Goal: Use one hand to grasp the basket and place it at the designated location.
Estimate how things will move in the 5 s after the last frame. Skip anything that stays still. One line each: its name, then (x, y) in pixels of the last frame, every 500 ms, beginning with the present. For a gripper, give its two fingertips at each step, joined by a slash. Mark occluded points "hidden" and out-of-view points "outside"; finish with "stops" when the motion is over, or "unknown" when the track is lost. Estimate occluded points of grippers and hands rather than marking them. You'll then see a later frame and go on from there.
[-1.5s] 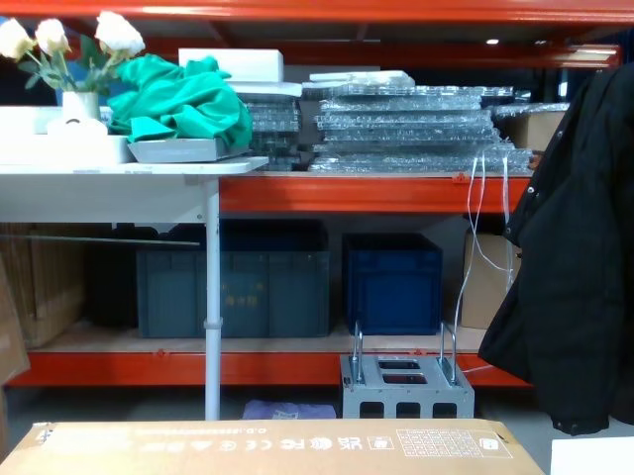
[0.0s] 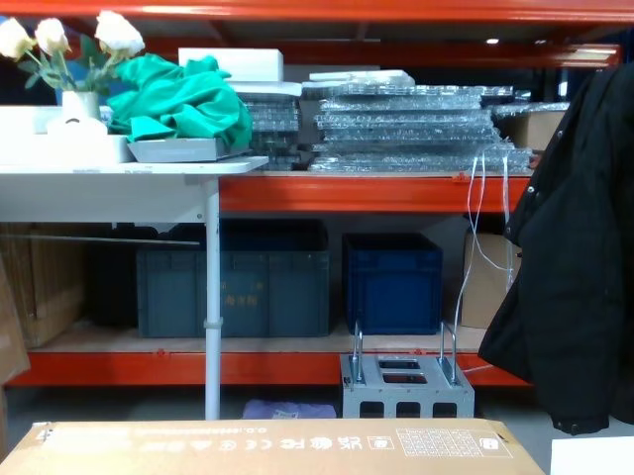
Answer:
clear plastic basket with red handle: hidden hidden hidden hidden (624, 292) (610, 296) (596, 310) (580, 325) (559, 334) (517, 353) (475, 371)

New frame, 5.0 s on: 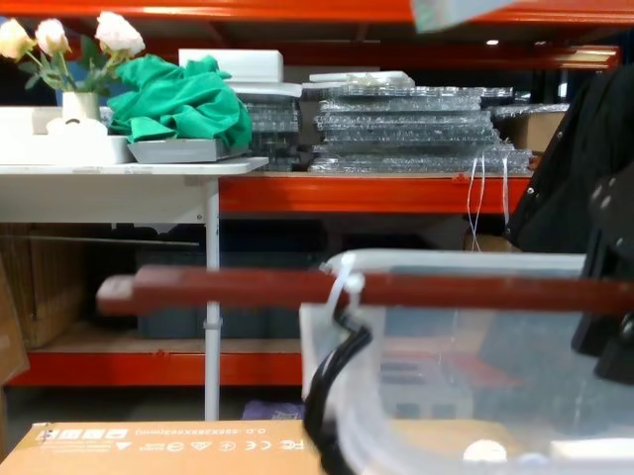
clear plastic basket with red handle: (475, 371) (444, 397) (413, 423) (381, 448) (388, 462) (400, 470) (418, 471) (441, 471) (456, 470) stops
black robot gripper: (588, 350)/(614, 378) outside outside outside outside outside (499, 473)/(580, 473) (510, 423)/(581, 464) (529, 346)/(590, 425) (538, 321)/(603, 400) (521, 372)/(588, 462)

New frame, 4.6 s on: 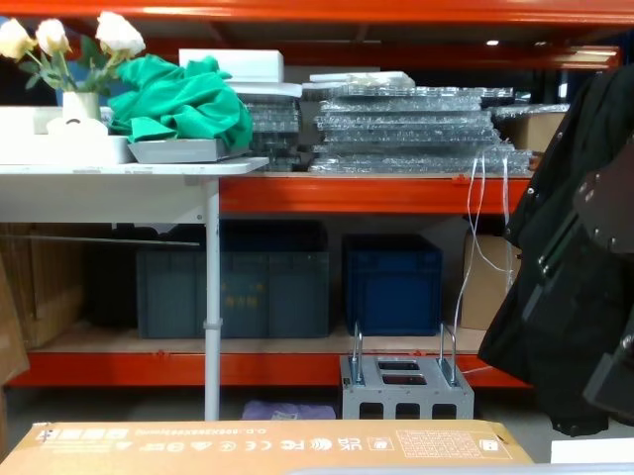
clear plastic basket with red handle: (456, 470) (456, 470) (456, 470) (456, 470) (456, 470) (454, 469) (448, 466) (441, 462) (436, 459) stops
black robot gripper: (537, 327)/(604, 408) (517, 384)/(584, 473) (505, 452)/(584, 473) (508, 473)/(589, 473) outside outside outside outside (531, 473)/(558, 473) (534, 473)/(571, 473) (531, 473)/(589, 473)

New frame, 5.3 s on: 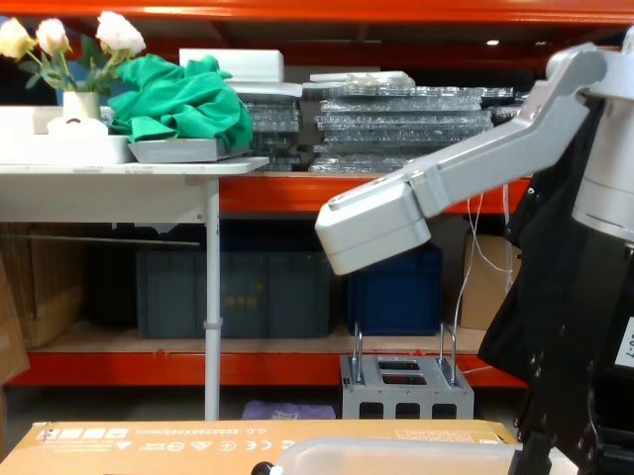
clear plastic basket with red handle: (436, 460) (436, 460) (436, 460) (436, 458) (436, 454) (442, 445) (466, 422) (510, 387) (556, 359) hidden hidden
black robot gripper: (525, 473)/(604, 473) outside outside outside outside outside (543, 445)/(556, 454) (602, 373)/(608, 388) outside outside outside

